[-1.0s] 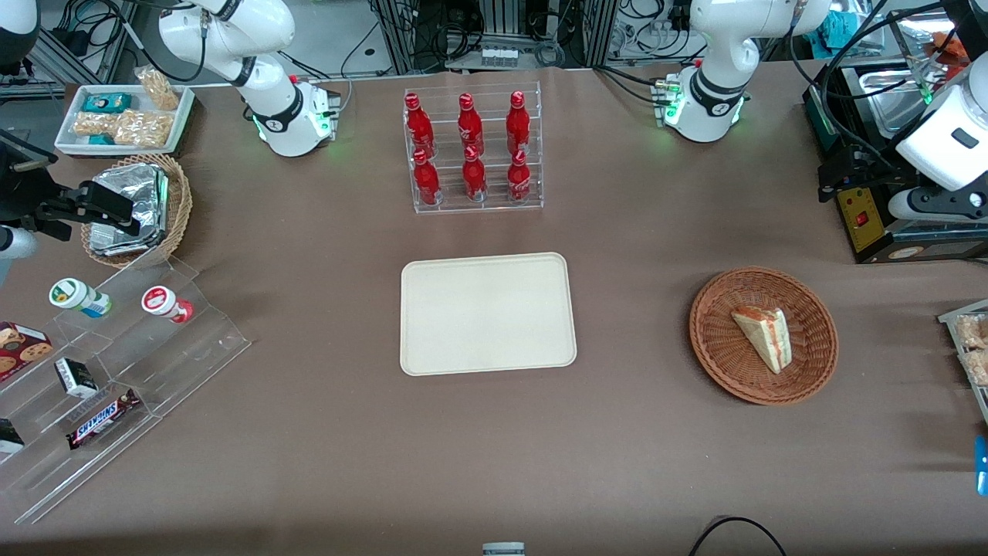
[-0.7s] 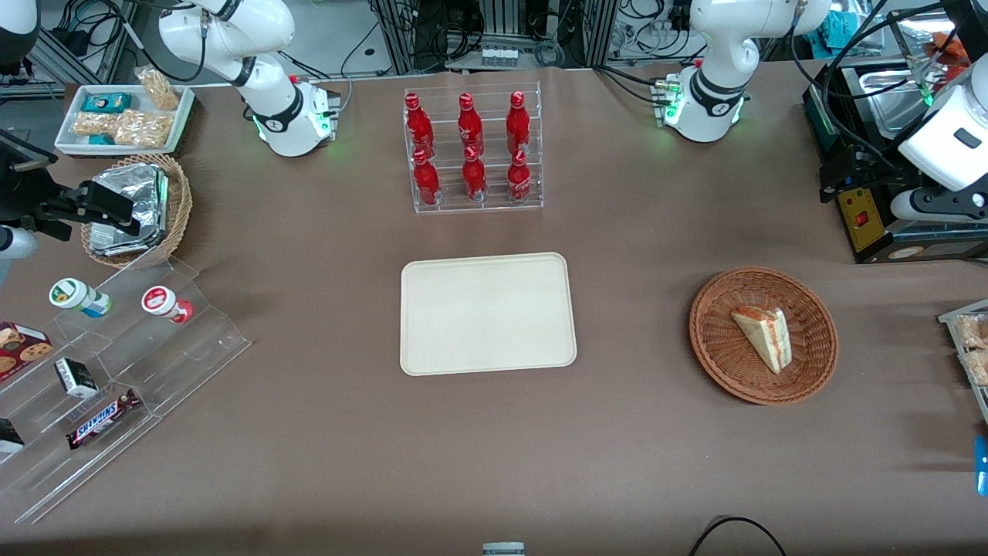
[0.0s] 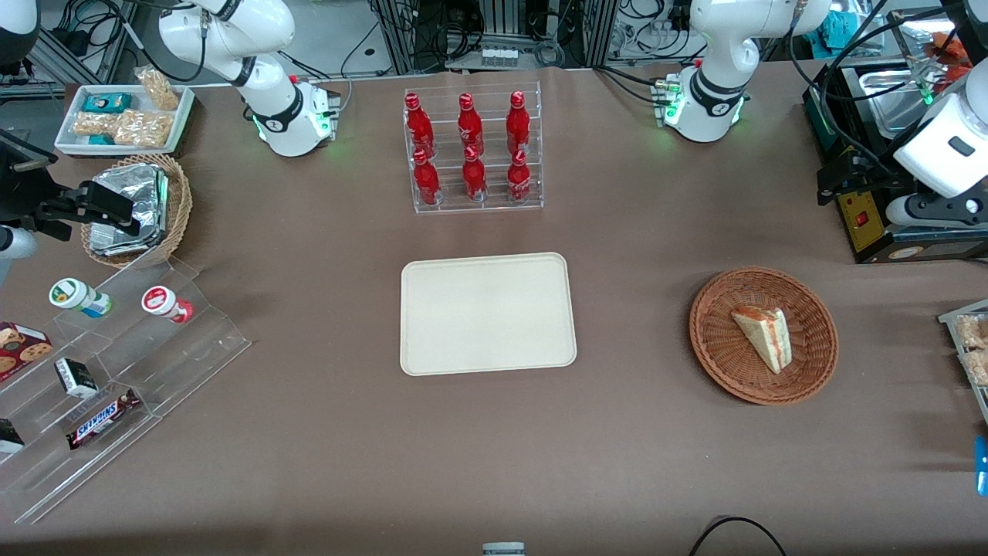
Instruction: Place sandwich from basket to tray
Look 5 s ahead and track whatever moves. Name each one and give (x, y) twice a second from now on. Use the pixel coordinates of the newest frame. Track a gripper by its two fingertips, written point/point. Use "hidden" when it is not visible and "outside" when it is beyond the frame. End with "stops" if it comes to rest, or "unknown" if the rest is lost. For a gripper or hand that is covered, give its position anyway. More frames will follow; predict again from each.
triangular sandwich: (764, 337) (764, 337) (764, 337) (764, 337) (764, 337) (761, 336) (724, 321) (611, 317) (521, 313) (489, 308) (480, 309)
gripper: (822, 199)/(889, 202) (821, 201)/(887, 203) (796, 242)/(854, 243) (774, 288)/(821, 283) (759, 328)/(793, 307) (754, 330)/(772, 319) (725, 307)/(734, 306) (603, 299)/(610, 299) (513, 295)/(520, 294) (483, 293)/(489, 292) (467, 299)/(488, 296)

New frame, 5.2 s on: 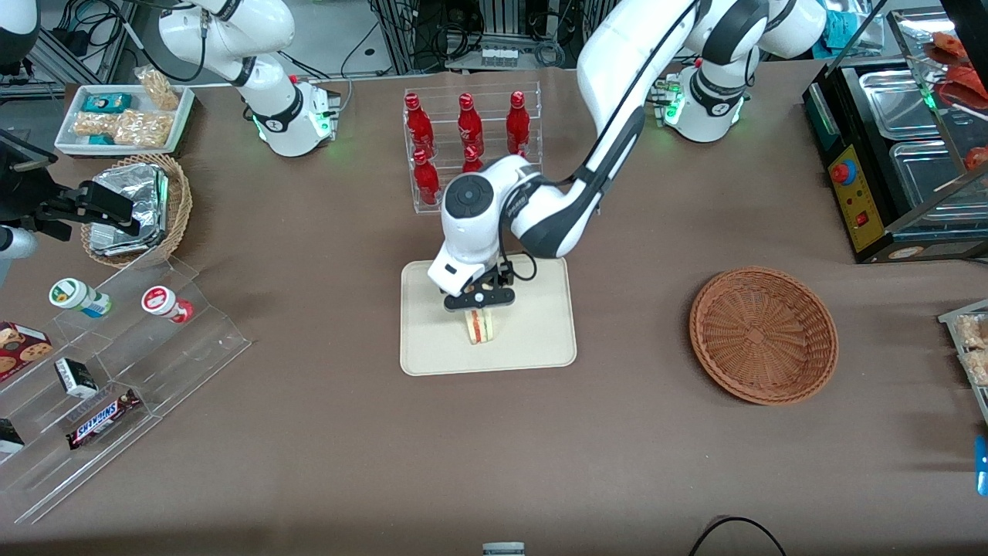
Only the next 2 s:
gripper: (459, 296)/(495, 291) (507, 284)/(551, 271) (611, 299)/(660, 287) (706, 248)/(761, 242) (774, 221)/(834, 221)

